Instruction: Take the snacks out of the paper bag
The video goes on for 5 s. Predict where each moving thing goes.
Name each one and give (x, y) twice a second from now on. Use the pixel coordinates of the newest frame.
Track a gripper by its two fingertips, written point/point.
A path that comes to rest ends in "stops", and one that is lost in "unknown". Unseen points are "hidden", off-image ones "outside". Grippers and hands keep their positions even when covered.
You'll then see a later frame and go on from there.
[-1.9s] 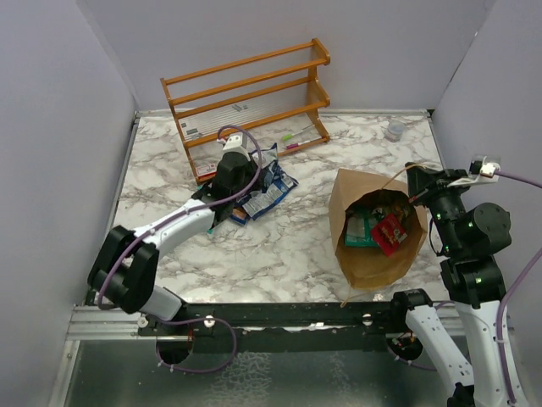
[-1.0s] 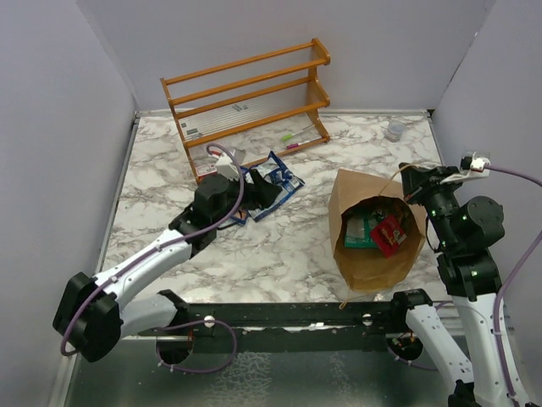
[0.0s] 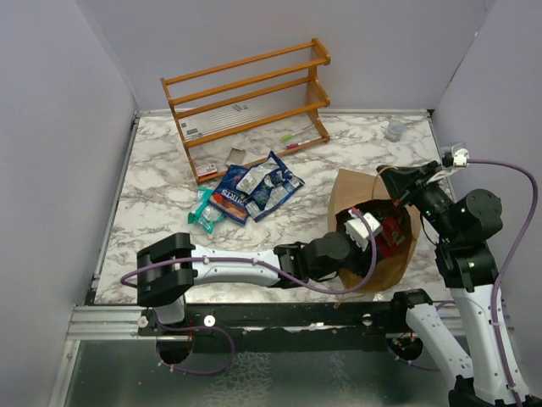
brown paper bag: (373, 229) (362, 221) stops
red snack packet: (389, 237) (364, 238) (363, 239) (363, 239) (359, 235) (335, 222) (299, 215) (243, 176) hidden (224, 194) (225, 198)
robot's left gripper: (369, 241)/(383, 255) (336, 235)/(350, 246) (345, 237)/(360, 244) (348, 238)/(364, 243) (358, 231)/(359, 232) (340, 226)/(340, 226) (293, 216)/(294, 216) (245, 183)/(246, 183) (226, 173)/(227, 173) (214, 199)/(221, 194) (216, 184)/(234, 175)
robot's right gripper: (377, 167)/(377, 167) (351, 169)/(351, 169) (352, 175)/(352, 175) (354, 173)/(354, 173) (362, 169)/(362, 169) (377, 160)/(377, 160) (385, 159)/(385, 159) stops

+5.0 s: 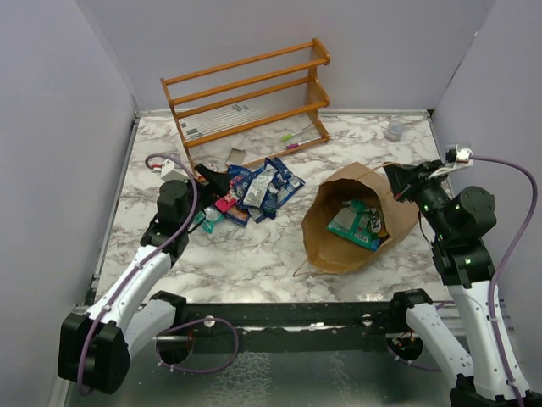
teal snack pouch: (354, 225) (354, 225) (357, 225) (359, 227) (361, 229) (362, 232) (354, 240) (345, 245) (318, 227) (274, 198) (234, 178)
robot's left gripper: (213, 184)/(231, 175) (290, 211)/(310, 224) (335, 230)/(349, 243) (332, 223)/(346, 237) (335, 205)/(356, 224) (345, 219)/(351, 226) (346, 224)/(346, 224) (337, 236)/(337, 236) (315, 223)/(316, 223) (274, 192)/(274, 193) (224, 174)/(225, 174)

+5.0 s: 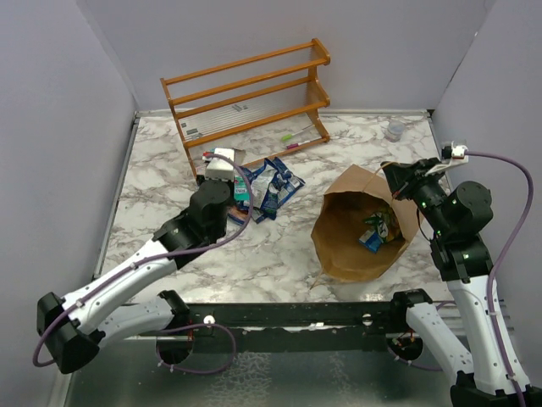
robot's left gripper: (224, 174)/(224, 174) (226, 171)/(227, 171) (219, 188)/(244, 187) (261, 189)/(285, 199) (329, 235)/(342, 261) (360, 243)/(367, 260) (361, 234)/(368, 251) (372, 216)/(386, 240) (374, 210)/(388, 232) (373, 217)/(375, 220) (363, 219)/(365, 222)
robot's right gripper: (384, 161)/(384, 161) (384, 161)/(384, 161) (385, 163)/(385, 163) (385, 170)/(385, 170) (384, 175)/(384, 175) (384, 180)/(384, 180) (388, 177)/(388, 177) stops

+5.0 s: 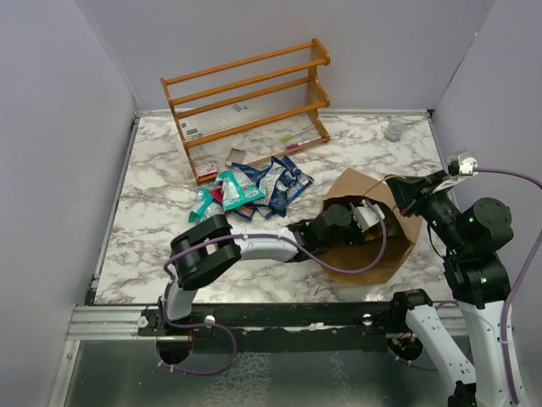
brown paper bag: (371, 226) (372, 226) (372, 228) (368, 218) stops
yellow-green snack bag: (375, 227) (368, 227) (346, 234) (325, 213) (284, 179) (246, 161) (247, 170) stops
robot's left gripper: (363, 219)/(365, 222) (354, 225)/(356, 229) (327, 232)/(328, 237) (302, 217)/(304, 222) (264, 188)/(268, 189) (232, 169)/(236, 169) (233, 180)/(245, 179) (230, 172)/(254, 171) (240, 174)/(264, 175) (265, 186)/(289, 197) (327, 239)/(345, 261)
robot's right gripper: (387, 174)/(387, 174) (388, 173)/(388, 173) (381, 183)/(381, 183) (379, 182)/(379, 182) stops

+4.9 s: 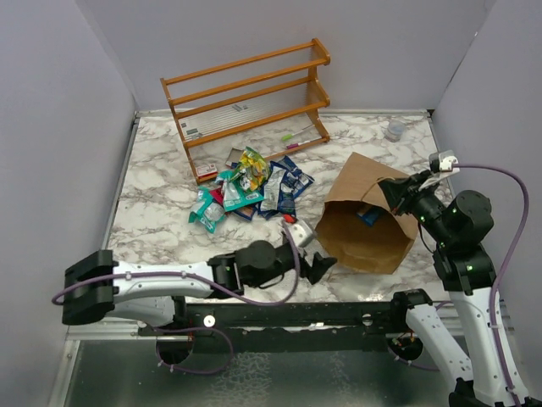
small bright blue snack packet: (370, 215) (370, 214) (369, 213) hidden hidden hidden hidden hidden (359, 237) (290, 180) hidden
robot's left gripper: (317, 233)/(337, 257) (354, 244)/(361, 253) (363, 238)/(368, 243) (359, 205)/(374, 218) (361, 204)/(380, 221) (365, 206)/(371, 212) (356, 214)/(360, 218) (354, 229)/(358, 233) (342, 242)/(344, 248) (276, 190)/(282, 194) (252, 192)/(257, 193)

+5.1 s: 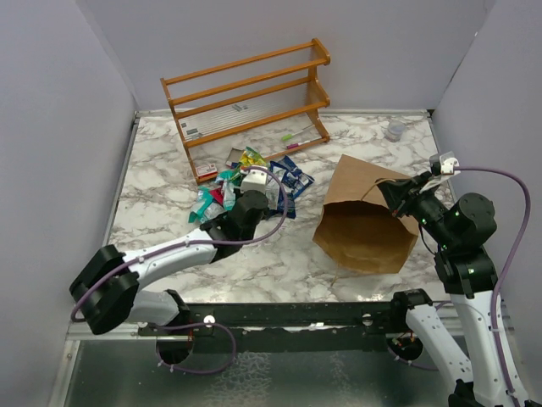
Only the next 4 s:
brown paper bag: (367, 215) (367, 215) (366, 216) (365, 217) (365, 196) (374, 182) (380, 181) stops
robot's left gripper: (253, 194)/(258, 194) (259, 173)/(266, 173) (247, 182)/(270, 183) (226, 153)/(255, 157) (207, 153)/(241, 162) (208, 156)/(241, 166) (208, 157)/(241, 167) (214, 149)/(248, 158) (151, 117)/(195, 123)
robot's right gripper: (377, 179)/(377, 179) (378, 180)/(378, 180) (377, 179)/(377, 179) (377, 166)/(377, 166) (387, 124)/(387, 124) (431, 126)/(431, 126) (425, 123)/(452, 131) (413, 118)/(452, 117) (453, 156)/(501, 136)

